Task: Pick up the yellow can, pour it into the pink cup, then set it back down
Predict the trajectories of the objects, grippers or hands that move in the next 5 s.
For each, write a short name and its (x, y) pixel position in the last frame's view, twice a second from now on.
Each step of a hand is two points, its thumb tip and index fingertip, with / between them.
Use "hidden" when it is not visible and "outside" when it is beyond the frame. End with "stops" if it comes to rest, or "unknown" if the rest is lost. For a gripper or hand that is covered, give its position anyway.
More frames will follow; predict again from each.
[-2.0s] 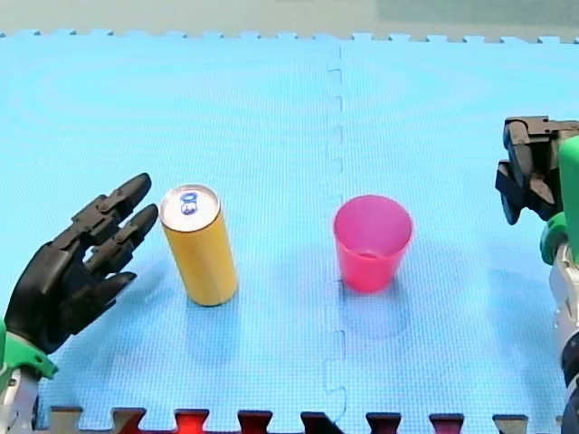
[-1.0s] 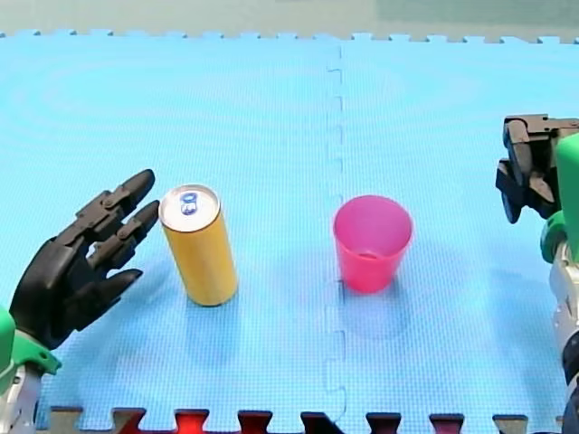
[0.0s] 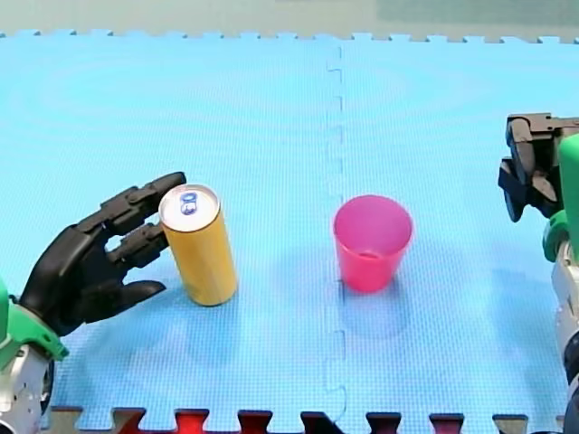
yellow can: (201, 246) (201, 246) (201, 246) (201, 246) (201, 246) (203, 248) (205, 250) (209, 250) (209, 233) (202, 226) (213, 176)
left robot hand: (164, 287)/(183, 175) (194, 279)/(205, 171) (198, 274)/(205, 167) (200, 270)/(204, 164) (207, 261)/(210, 163) (215, 264)/(219, 172) (219, 269)/(225, 181) (230, 262)/(227, 175) (231, 245)/(216, 182) (224, 238)/(207, 178) (239, 201)/(218, 127)
right robot hand: (516, 220)/(531, 191) (516, 221)/(531, 192) (518, 223)/(534, 193) (519, 223)/(535, 194) (520, 224)/(536, 195) (524, 225)/(539, 196) (527, 226)/(541, 197) (526, 229)/(540, 200) (524, 230)/(539, 201) (522, 230)/(537, 201) (515, 230)/(530, 201)

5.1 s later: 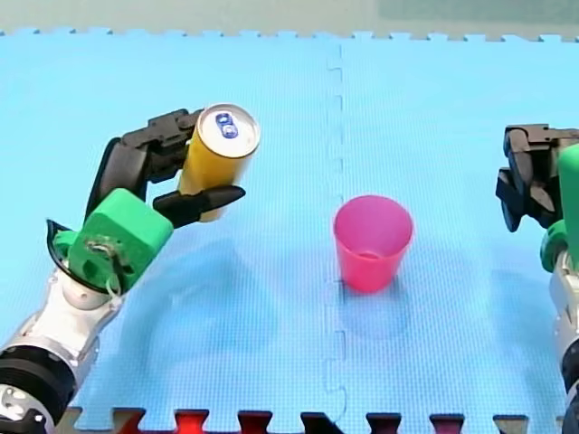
yellow can: (216, 164) (244, 129) (271, 124) (302, 134) (326, 135) (331, 131) (331, 129) (328, 129) (326, 130) (326, 129) (316, 126)
left robot hand: (243, 192)/(222, 114) (273, 172)/(267, 80) (296, 170)/(301, 77) (318, 180)/(340, 93) (333, 180)/(371, 103) (335, 176)/(376, 103) (334, 173)/(376, 100) (332, 174)/(373, 101) (329, 173)/(371, 103) (327, 172)/(370, 102) (321, 169)/(360, 97)
right robot hand: (513, 230)/(528, 201) (502, 230)/(519, 200) (497, 230)/(514, 201) (495, 232)/(511, 203) (493, 235)/(508, 206) (494, 236)/(509, 207) (497, 238)/(510, 209) (498, 241)/(512, 211) (501, 242)/(514, 212) stops

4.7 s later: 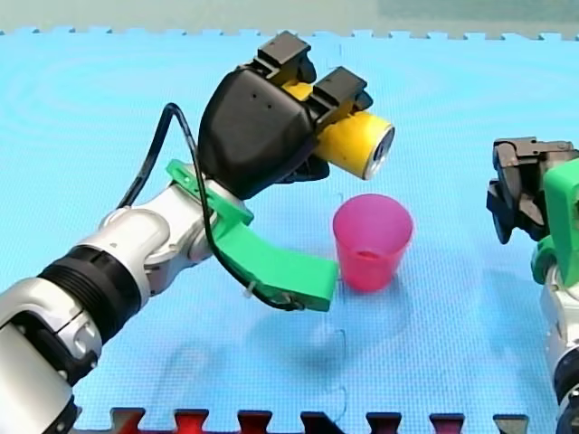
yellow can: (326, 129) (310, 123) (277, 120) (229, 133) (205, 156) (191, 171) (183, 181) (199, 203) (214, 231) (205, 239) (197, 245)
left robot hand: (327, 172)/(370, 102) (317, 168)/(353, 93) (294, 165)/(312, 80) (259, 173)/(246, 79) (239, 187)/(203, 104) (220, 192)/(171, 126) (208, 197)/(155, 138) (225, 222)/(182, 156) (240, 252)/(209, 182) (228, 256)/(192, 191) (217, 259)/(176, 199)
right robot hand: (504, 242)/(517, 213) (503, 241)/(515, 212) (501, 240)/(515, 210) (499, 239)/(515, 209) (498, 239)/(513, 210) (501, 239)/(517, 210) (506, 240)/(522, 210) (508, 241)/(522, 212) (510, 242)/(526, 213) (516, 242)/(531, 213) (520, 241)/(536, 212)

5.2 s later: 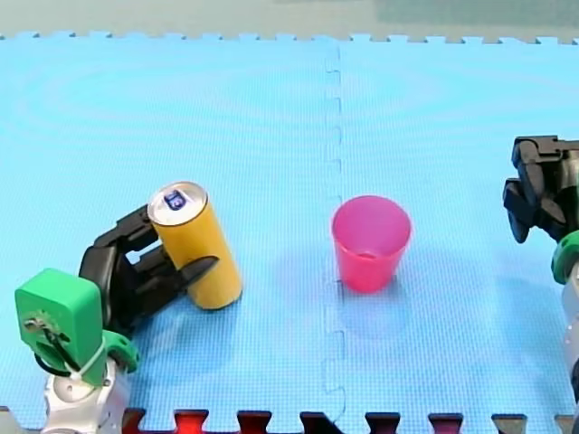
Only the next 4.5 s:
yellow can: (196, 246) (206, 248) (211, 250) (204, 244) stops
left robot hand: (217, 259)/(176, 200) (233, 268)/(195, 201) (240, 275)/(204, 203) (228, 272)/(190, 209) (227, 273)/(180, 201) (227, 276)/(172, 190) (219, 280)/(164, 187) (168, 285)/(127, 186) (146, 292)/(109, 189) (146, 284)/(109, 185)

